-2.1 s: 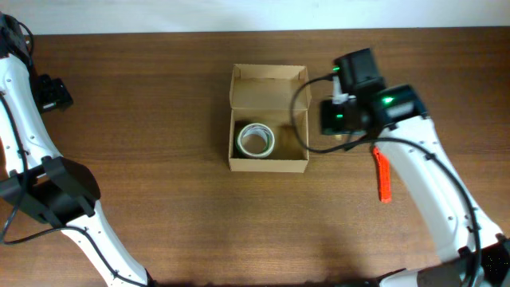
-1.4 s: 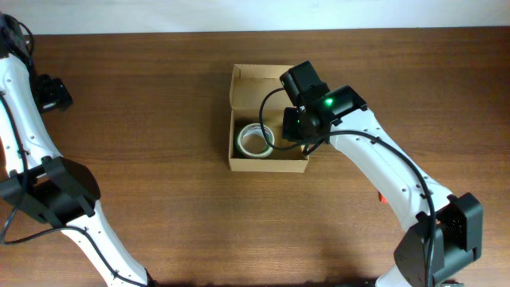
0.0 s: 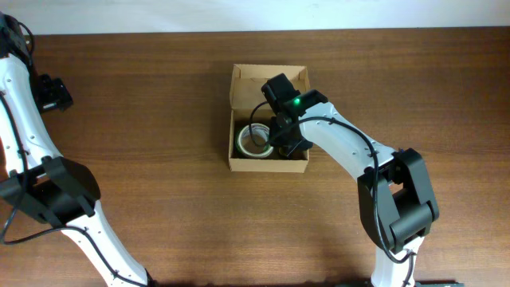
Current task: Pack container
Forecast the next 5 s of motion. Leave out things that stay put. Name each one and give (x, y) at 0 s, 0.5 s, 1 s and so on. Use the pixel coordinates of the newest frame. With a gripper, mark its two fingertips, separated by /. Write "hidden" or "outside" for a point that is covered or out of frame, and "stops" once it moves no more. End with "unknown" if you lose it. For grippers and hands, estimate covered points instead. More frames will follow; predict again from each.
orange utility knife: hidden (383, 175) (383, 175) (383, 175) (383, 175) (385, 175) (386, 175) (387, 175) (387, 158) (355, 133) (290, 125)
robot's right gripper: (279, 140)/(295, 142) (271, 107)/(293, 106) (360, 109)/(393, 105) (369, 162)/(398, 162) (366, 173)/(390, 172) (370, 168)/(393, 169) (380, 176)/(395, 178) (387, 176)/(389, 176) (382, 165)/(384, 165) (360, 111)/(363, 110) (289, 125)/(290, 123)

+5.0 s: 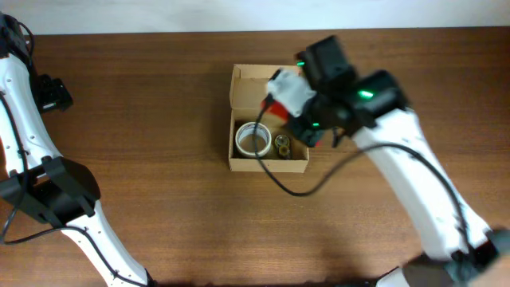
orange utility knife: (291, 124) (276, 137) (269, 140) (267, 144) (268, 151) (269, 153) (268, 153) stops
robot's right gripper: (292, 123)/(293, 121) (277, 137)/(277, 135) (270, 135)/(270, 133) (267, 143)/(267, 141) (270, 155)/(270, 153) (270, 157)/(270, 150) (274, 151)/(276, 141) (273, 151)/(275, 137) (277, 103)/(288, 90) (384, 110)/(392, 108) (413, 153)/(420, 153)

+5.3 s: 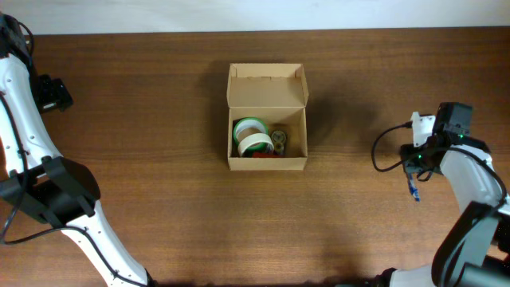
blue pen: (410, 175) (406, 175) (403, 175) (401, 163) (394, 122) (330, 112) hidden hidden (269, 150) (269, 156) hidden
robot's right gripper: (408, 161)/(419, 160) (399, 174)/(407, 174) (403, 175)/(403, 175) (402, 166)/(403, 166) (395, 115)/(395, 115) (309, 111)/(309, 111) (272, 131)/(273, 131) (269, 137)/(269, 137) (265, 149)/(265, 149) (265, 160)/(265, 153) (267, 153)/(268, 137)

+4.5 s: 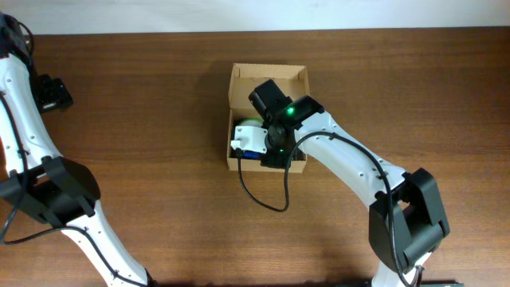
robot's left gripper: (19, 128)/(64, 112) (19, 128)/(64, 112) (19, 128)/(64, 112) (19, 127)/(64, 110) (84, 77)/(92, 71) (192, 86)/(192, 86) (215, 100)/(215, 100) (224, 100)/(224, 100) (234, 101)/(234, 101) (236, 100)/(236, 100) (240, 89)/(240, 89)
robot's right gripper: (265, 160)/(265, 153) (267, 153)/(268, 137) (277, 87)/(279, 84) (373, 80)/(373, 80) (380, 92)/(380, 92) (339, 108)/(339, 108) (331, 98)/(331, 98) (323, 101)/(323, 101) (311, 98)/(311, 98) (308, 92)/(308, 92) (307, 85)/(307, 85)

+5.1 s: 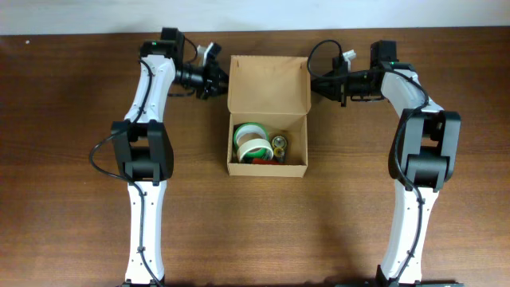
cardboard box with hinged lid: (269, 116) (272, 117) (271, 126) (269, 135) (269, 142) stops
robot's left gripper: (240, 83)/(240, 83) (238, 63)/(238, 63) (237, 76)/(237, 76) (238, 72)/(238, 72) (244, 81)/(244, 81) (247, 122)/(247, 122) (236, 126)/(236, 126) (226, 161)/(226, 161) (232, 162)/(232, 162) stops
robot's right gripper: (307, 85)/(307, 85) (301, 79)/(301, 79) (289, 77)/(289, 77) (289, 102)/(289, 102) (303, 118)/(303, 118) (306, 133)/(306, 133) (309, 145)/(309, 145) (308, 150)/(308, 150) stops

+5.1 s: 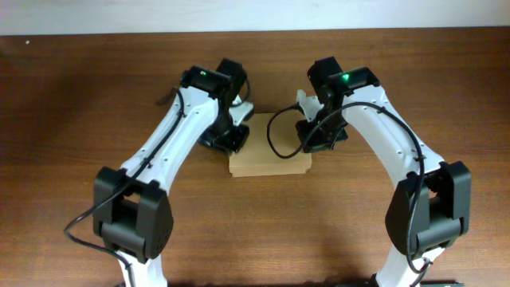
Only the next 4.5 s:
robot's left gripper: (230, 151)/(230, 151) (150, 79)/(150, 79) (71, 84)/(119, 75) stops
robot's right gripper: (305, 149)/(305, 149) (353, 75)/(353, 75) (400, 72)/(431, 75) (394, 72)/(437, 75) (394, 72)/(437, 75) (393, 60)/(436, 63) (360, 114)/(404, 101) (346, 184)/(387, 168) (341, 188)/(380, 174) (338, 191)/(375, 177)

